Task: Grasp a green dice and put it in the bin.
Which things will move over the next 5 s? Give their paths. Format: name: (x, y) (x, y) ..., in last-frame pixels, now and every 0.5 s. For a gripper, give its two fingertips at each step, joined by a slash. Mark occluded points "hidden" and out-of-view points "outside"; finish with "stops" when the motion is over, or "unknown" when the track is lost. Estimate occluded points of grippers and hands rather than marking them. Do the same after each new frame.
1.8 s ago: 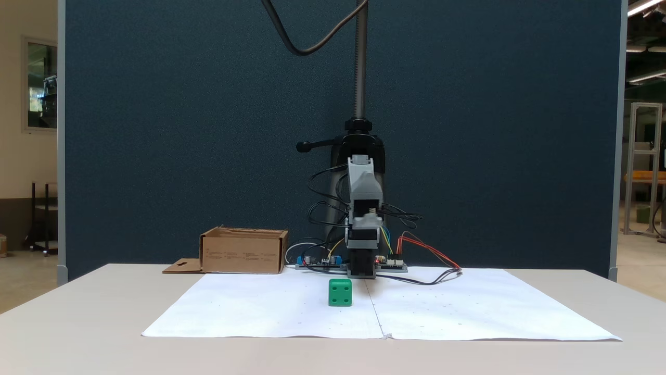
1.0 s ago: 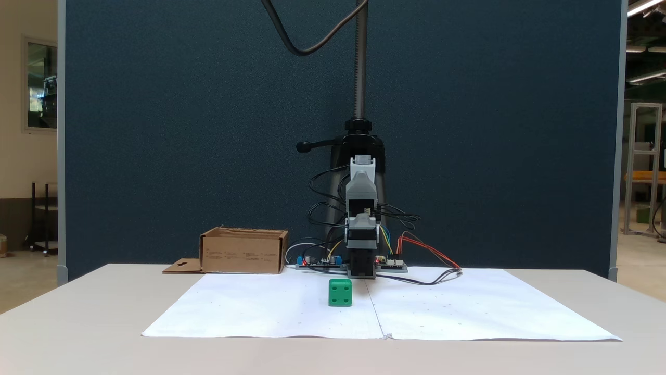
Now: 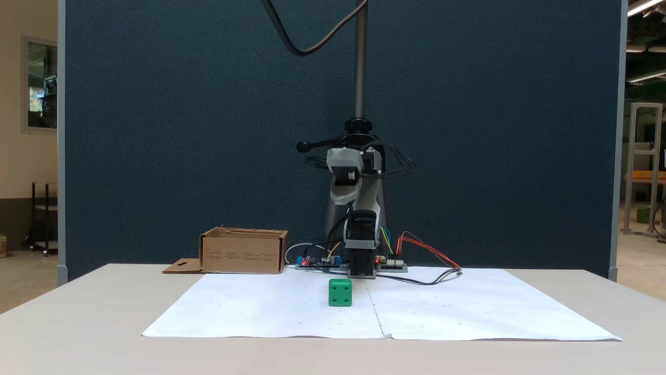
robot gripper: (340, 155)/(339, 200) (341, 187)/(342, 213) (340, 214)/(342, 225) (331, 221)/(335, 230) (327, 230)/(332, 238) (329, 249)/(333, 255) (330, 262)/(335, 268) (331, 272)/(337, 275) (333, 282)/(339, 283) (337, 291)/(340, 290) (338, 298)/(341, 294)

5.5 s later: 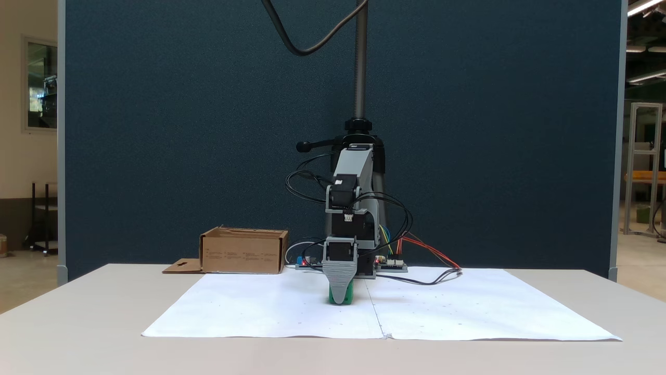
green dice: (341, 292) (336, 264) (297, 201) (246, 197) (253, 218) hidden hidden hidden hidden hidden hidden
robot gripper: (338, 304)/(341, 298) (332, 274)/(337, 271) (285, 206)/(305, 205) (230, 200)/(255, 205) (238, 220)/(265, 222) (240, 211)/(267, 219) (237, 182)/(264, 204) (253, 151)/(278, 186) (308, 181)/(322, 214) (355, 213)/(359, 240) (366, 252)/(366, 256)

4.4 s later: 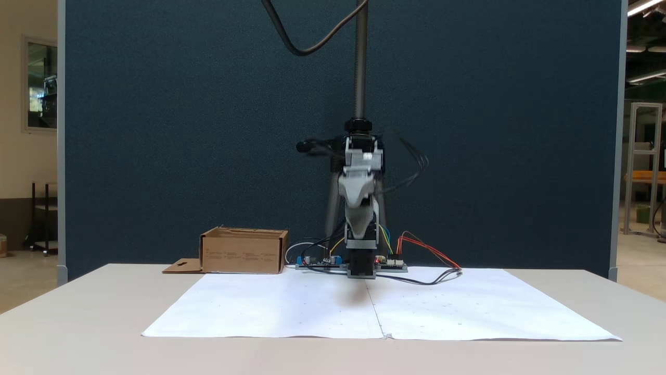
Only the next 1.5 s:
robot gripper: (353, 205)/(358, 236) (364, 244)/(365, 253) (369, 274)/(368, 272) (366, 241)/(367, 268)

